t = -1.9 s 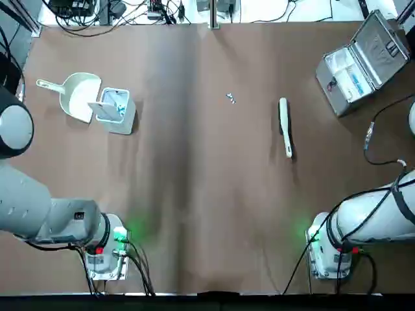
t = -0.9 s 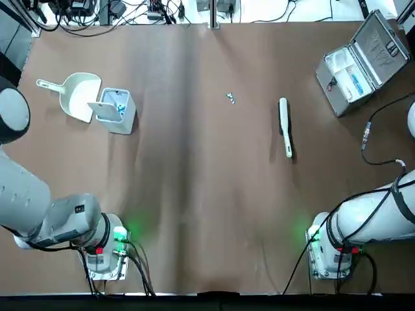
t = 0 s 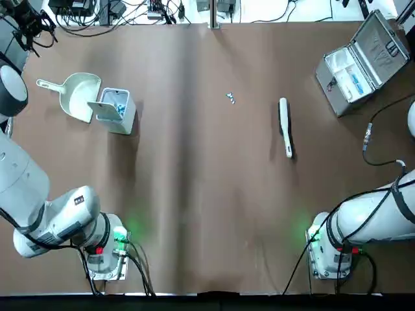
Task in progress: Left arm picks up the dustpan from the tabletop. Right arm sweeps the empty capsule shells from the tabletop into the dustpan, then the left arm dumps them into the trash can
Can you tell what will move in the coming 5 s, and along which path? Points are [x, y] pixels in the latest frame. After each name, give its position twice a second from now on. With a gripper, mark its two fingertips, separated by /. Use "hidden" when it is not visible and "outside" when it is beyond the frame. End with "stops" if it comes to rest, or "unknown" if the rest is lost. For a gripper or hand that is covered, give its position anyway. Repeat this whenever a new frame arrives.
pale green dustpan: [77, 95] [77, 95] [77, 95] [77, 95] [77, 95] [76, 95] [75, 94] [71, 98] [66, 87] [61, 69] [75, 55]
left gripper: [39, 56]/[57, 42] [37, 72]/[51, 55] [43, 79]/[53, 62] [44, 91]/[54, 74] [44, 98]/[54, 81] [45, 99]/[53, 83] [45, 94]/[50, 85] [44, 90]/[47, 84] [38, 75]/[41, 71] [31, 56]/[33, 51] [43, 43]/[46, 37]
right gripper: [345, 7]/[370, 3] [347, 11]/[373, 7] [334, 28]/[356, 27] [319, 58]/[339, 58] [306, 84]/[324, 84] [296, 102]/[313, 102] [288, 113]/[304, 112] [283, 125]/[299, 124] [281, 133]/[296, 132] [280, 139]/[294, 138] [280, 142]/[293, 142]

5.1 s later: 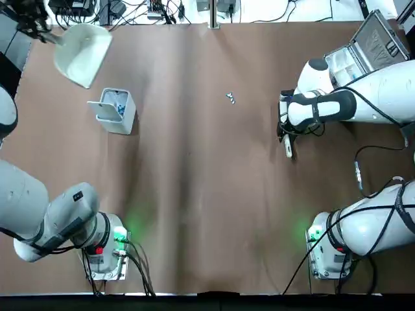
pale green dustpan: [78, 53] [120, 60] [151, 77] [169, 87] [178, 91] [190, 93] [198, 96] [199, 95] [200, 96] [202, 96] [204, 97]
white hand brush: [285, 127] [285, 127] [285, 127] [285, 127] [285, 127] [285, 127] [283, 126] [283, 125] [282, 111] [282, 96] [272, 83]
left gripper: [45, 41]/[48, 35] [87, 53]/[90, 47] [120, 70]/[123, 63] [141, 82]/[143, 76] [151, 87]/[152, 82] [163, 89]/[164, 83] [171, 93]/[173, 87] [175, 93]/[177, 87] [176, 93]/[178, 87] [178, 93]/[180, 87] [180, 94]/[182, 88]
right gripper: [280, 143]/[292, 142] [281, 143]/[292, 142] [282, 144]/[292, 143] [283, 145]/[292, 144] [284, 146]/[292, 145] [284, 146]/[292, 145] [284, 146]/[292, 144] [284, 145]/[292, 143] [284, 130]/[291, 128] [283, 113]/[291, 111] [270, 103]/[278, 102]

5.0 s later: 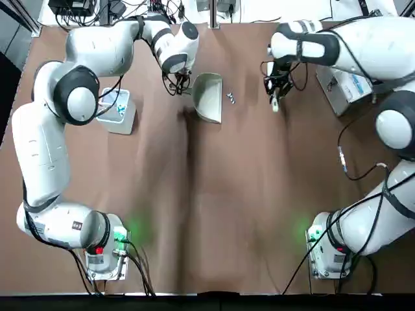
white hand brush: [272, 83] [257, 90] [252, 95] [247, 99] [242, 98] [240, 97] [233, 100] [226, 103] [216, 110] [212, 107] [211, 103]
right gripper: [270, 103]/[278, 102] [253, 109]/[261, 108] [248, 115]/[255, 115] [243, 119]/[250, 118] [238, 118]/[245, 117] [236, 117]/[243, 117] [229, 119]/[236, 119] [222, 123]/[229, 123] [212, 129]/[219, 129] [207, 125]/[214, 125] [206, 121]/[213, 122]

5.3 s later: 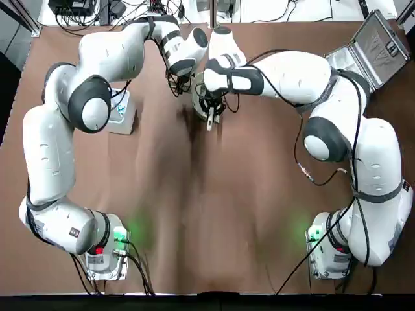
pale green dustpan: [202, 96] [202, 96] [207, 90] [213, 85] [213, 67] [201, 44] [175, 27] [148, 27] [132, 34] [119, 38] [107, 42]
white hand brush: [213, 101] [216, 88] [237, 73] [258, 57] [286, 60] [309, 46] [304, 62] [297, 94] [288, 117] [287, 121] [287, 122]
blue and white capsule shells: [200, 99] [200, 99] [204, 94] [208, 89] [207, 74] [195, 54] [170, 38] [144, 38] [127, 43] [115, 45] [103, 48]
left gripper: [180, 93]/[182, 87] [180, 93]/[182, 87] [183, 89]/[185, 83] [186, 84]/[188, 78] [185, 72]/[186, 65] [173, 53]/[174, 44] [145, 36]/[148, 28] [120, 33]/[123, 24] [104, 34]/[107, 25] [91, 35]/[94, 27] [78, 36]/[81, 28]
right gripper: [207, 119]/[214, 120] [210, 106]/[217, 108] [232, 88]/[240, 88] [255, 70]/[264, 69] [286, 70]/[294, 69] [307, 60]/[316, 58] [305, 76]/[314, 73] [298, 109]/[307, 105] [290, 133]/[298, 130] [288, 137]/[296, 135] [287, 139]/[296, 136]

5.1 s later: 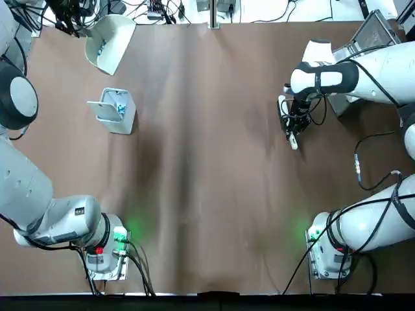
pale green dustpan: [106, 43] [104, 48] [95, 52] [95, 54] [94, 55] [94, 56] [95, 57] [97, 59] stops
blue and white capsule shells: [101, 48] [100, 53] [91, 56] [93, 67] [95, 78] [97, 86] [99, 92] [110, 103] [119, 108] stops
left gripper: [77, 36]/[80, 29] [77, 41]/[80, 34] [66, 44]/[70, 38] [65, 40]/[69, 34] [65, 35]/[69, 30] stops
right gripper: [287, 139]/[296, 137] [284, 142]/[292, 139] [283, 144]/[291, 141] [281, 143]/[291, 141] [279, 142]/[292, 141] [278, 135]/[293, 135] [289, 89]/[306, 91] [303, 51]/[321, 54] outside outside outside

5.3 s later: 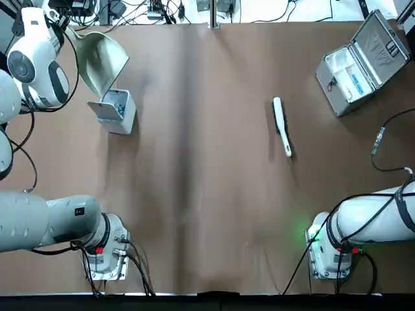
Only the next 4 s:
pale green dustpan: [98, 61] [94, 56] [86, 48] [72, 45] [67, 55] [69, 68] [70, 80] [71, 87] [73, 88]
left gripper: [65, 33]/[69, 28] [63, 29]/[66, 24] [54, 21]/[58, 16] [40, 23]/[44, 17] [36, 43]/[39, 37] [39, 63]/[42, 57] [42, 75]/[45, 69] [44, 81]/[46, 75] [46, 84]/[48, 77]

